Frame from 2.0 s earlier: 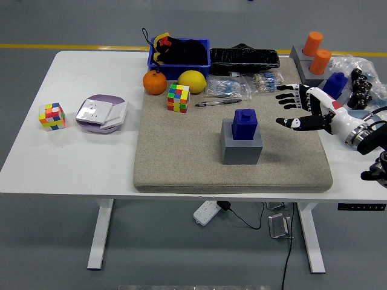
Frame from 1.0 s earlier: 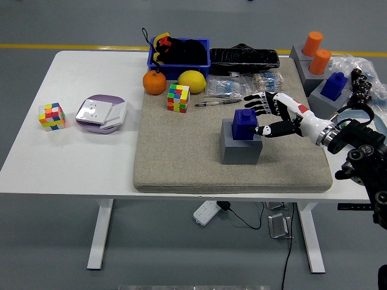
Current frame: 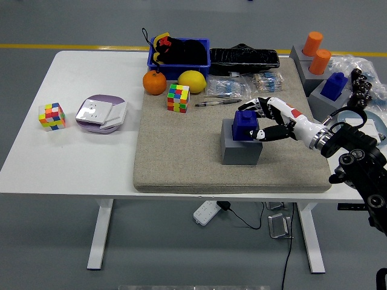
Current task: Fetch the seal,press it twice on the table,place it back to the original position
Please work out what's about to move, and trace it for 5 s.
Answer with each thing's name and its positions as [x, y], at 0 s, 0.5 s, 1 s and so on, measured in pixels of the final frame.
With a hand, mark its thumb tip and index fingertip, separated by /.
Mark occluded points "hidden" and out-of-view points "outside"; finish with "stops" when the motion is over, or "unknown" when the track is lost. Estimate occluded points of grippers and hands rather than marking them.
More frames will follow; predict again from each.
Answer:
blue block seal: [245, 126] [245, 122] [262, 109] [285, 112] [289, 131] [282, 142] [282, 141] [281, 119] [268, 110] [252, 114] [247, 119]
black and white robot hand: [246, 133]/[239, 109] [246, 127]/[240, 103] [266, 116]/[258, 89] [290, 119]/[284, 92] [292, 136]/[287, 112] [285, 147]/[280, 124] [285, 146]/[279, 123] [285, 125]/[280, 100] [272, 117]/[266, 91] [255, 121]/[249, 95] [250, 125]/[243, 101]

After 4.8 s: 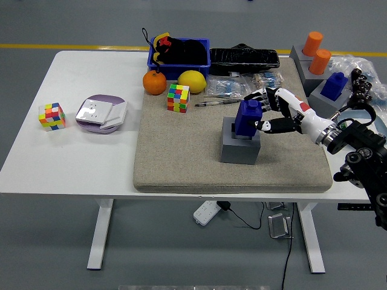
blue block seal: [248, 118] [245, 121] [244, 122] [244, 121] [244, 123] stops
black and white robot hand: [251, 124]/[244, 99] [247, 127]/[241, 103] [246, 127]/[240, 102] [247, 127]/[241, 103] [246, 129]/[240, 105] [245, 130]/[239, 107] [244, 131]/[238, 107] [245, 133]/[239, 108] [244, 136]/[239, 105] [244, 137]/[240, 98] [255, 126]/[259, 86]

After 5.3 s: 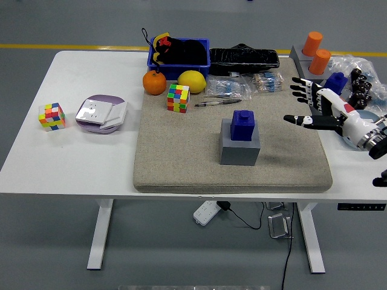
black and white robot hand: [284, 117]/[293, 79] [344, 112]/[354, 82] [383, 115]/[386, 85] outside outside outside outside outside outside outside outside

